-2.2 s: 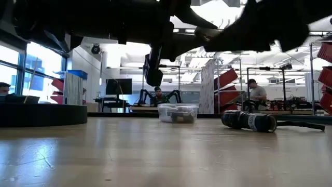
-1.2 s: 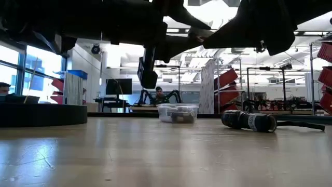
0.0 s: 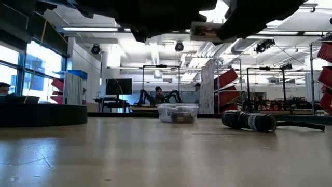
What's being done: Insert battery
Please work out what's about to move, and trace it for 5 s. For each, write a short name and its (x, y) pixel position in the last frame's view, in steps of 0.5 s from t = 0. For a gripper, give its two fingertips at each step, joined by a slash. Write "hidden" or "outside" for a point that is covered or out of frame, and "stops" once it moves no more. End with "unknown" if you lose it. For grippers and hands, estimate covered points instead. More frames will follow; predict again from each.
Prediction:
white cylindrical battery holder: (207, 32) (206, 29) (206, 27) (208, 26) (213, 24) (211, 31) (195, 62) (197, 74) (197, 75) (193, 71) (188, 67)
left gripper: (216, 6)/(206, 20) (220, 14)/(204, 36) (220, 22)/(209, 41) (220, 21)/(211, 38) (218, 21)/(210, 36) (210, 29)/(203, 42) (194, 64)/(189, 70) (200, 77)/(194, 80) (200, 78)/(194, 81) (195, 73)/(190, 76) (190, 68)/(185, 70)
right gripper: (216, 33)/(219, 39) (216, 30)/(218, 37) (216, 28)/(216, 36) (218, 30)/(219, 34) (222, 38)/(227, 26) (225, 45)/(234, 19) outside outside outside outside outside

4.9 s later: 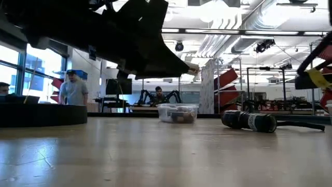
white cylindrical battery holder: (188, 68) (190, 64) (188, 68) (203, 60) (210, 55) (211, 53) (212, 50) stops
AAA battery: hidden hidden hidden hidden hidden hidden (200, 31) (203, 33) (206, 35) (209, 38) (212, 40)
left gripper: (189, 68)/(184, 71) (193, 65)/(187, 68) (190, 69)/(184, 72) (207, 62)/(202, 64) (214, 58)/(209, 59) (214, 55)/(210, 56) (215, 53)/(210, 53) stops
right gripper: outside outside outside outside outside outside (199, 26)/(199, 31) (203, 31)/(203, 34) (209, 36)/(209, 39) (217, 38)/(216, 37) (230, 47)/(227, 40)

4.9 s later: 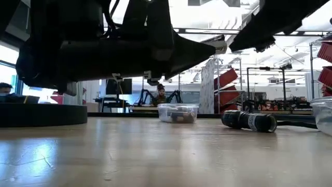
white cylindrical battery holder: (212, 49) (212, 48) (212, 47) (212, 49) (212, 51) (213, 54) (211, 48) (202, 62) (201, 105) (200, 119) (200, 120)
AAA battery: (212, 41) (213, 39) (213, 39) (212, 41) (212, 44) (232, 36) (237, 125) (238, 136) stops
left gripper: (216, 50)/(211, 51) (216, 49)/(211, 50) (216, 49)/(211, 50) (215, 50)/(211, 51) (215, 52)/(211, 54) (215, 53)/(211, 54) (215, 48)/(210, 49) (205, 64)/(201, 64) (203, 109)/(198, 108) (201, 126)/(196, 124) (201, 129)/(196, 127)
right gripper: (231, 50)/(228, 42) (227, 36)/(226, 34) (226, 30)/(225, 28) (222, 36)/(223, 35) (220, 42)/(222, 40) (227, 53)/(228, 39) (227, 47)/(226, 44) (251, 54)/(247, 51) (227, 95)/(224, 92) (238, 109)/(235, 105) (249, 117)/(241, 114)

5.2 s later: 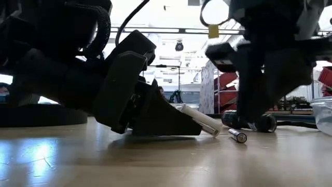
white cylindrical battery holder: (201, 121) (201, 121) (201, 120) (201, 120) (202, 120) (202, 127) (202, 130) (202, 130) (203, 130) stops
AAA battery: (238, 136) (238, 136) (238, 136) (243, 136) (241, 108) (214, 81) (195, 84) (186, 105) (189, 113) (196, 117) (197, 118)
left gripper: (202, 130)/(197, 127) (202, 130)/(197, 127) (201, 130)/(196, 127) (201, 130)/(196, 127) (202, 131)/(197, 128) (198, 134)/(193, 131) stops
right gripper: (250, 122)/(239, 120) (258, 127)/(232, 118) (254, 144)/(229, 137) (252, 143)/(237, 138) (233, 108)/(223, 103) (200, 69)/(198, 72) (180, 67)/(183, 74) (171, 88)/(174, 95) (171, 98)/(175, 105) (173, 99)/(176, 105) (170, 81)/(170, 82)

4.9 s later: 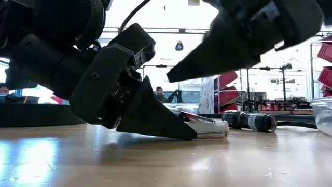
white cylindrical battery holder: (205, 130) (204, 130) (204, 130) (204, 130) (203, 130) (203, 123) (203, 78) (198, 4) hidden hidden hidden
AAA battery: (197, 118) (197, 118) (200, 119) (195, 109) (188, 82) (190, 66) (186, 64) hidden hidden hidden hidden
left gripper: (197, 136)/(192, 132) (196, 136)/(192, 132) (196, 136)/(192, 132) (196, 136)/(192, 132) (195, 136)/(190, 132) (195, 129)/(190, 127) (196, 83)/(191, 83) (189, 7)/(184, 11) (185, 0)/(181, 0) (183, 0)/(178, 0) (190, 0)/(186, 0)
right gripper: (169, 77)/(170, 81) (174, 93)/(171, 90) (181, 112)/(177, 108) (180, 107)/(176, 104) (177, 71)/(175, 70) (183, 50)/(183, 54) (179, 50)/(180, 54) outside outside outside outside

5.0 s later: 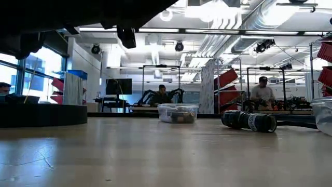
white cylindrical battery holder: hidden hidden (186, 34) (181, 74) (172, 89) (170, 114) (165, 135) (180, 140) (189, 140) (195, 138) (196, 138)
AAA battery: hidden hidden (326, 158) (329, 162) (326, 159) (326, 159) (327, 161) (258, 106) (214, 104) (200, 115) (198, 119)
left gripper: (190, 0)/(186, 0) (192, 0)/(188, 0) (182, 26)/(176, 29) (173, 75)/(166, 77) (162, 91)/(155, 93) (156, 116)/(149, 114) (148, 139)/(142, 134) (162, 146)/(157, 140) (172, 146)/(167, 140) (179, 144)/(174, 138) (181, 144)/(175, 138)
right gripper: outside outside outside outside outside outside outside (261, 86)/(254, 81) (238, 104)/(233, 99) (222, 115)/(217, 110) (216, 118)/(212, 114)

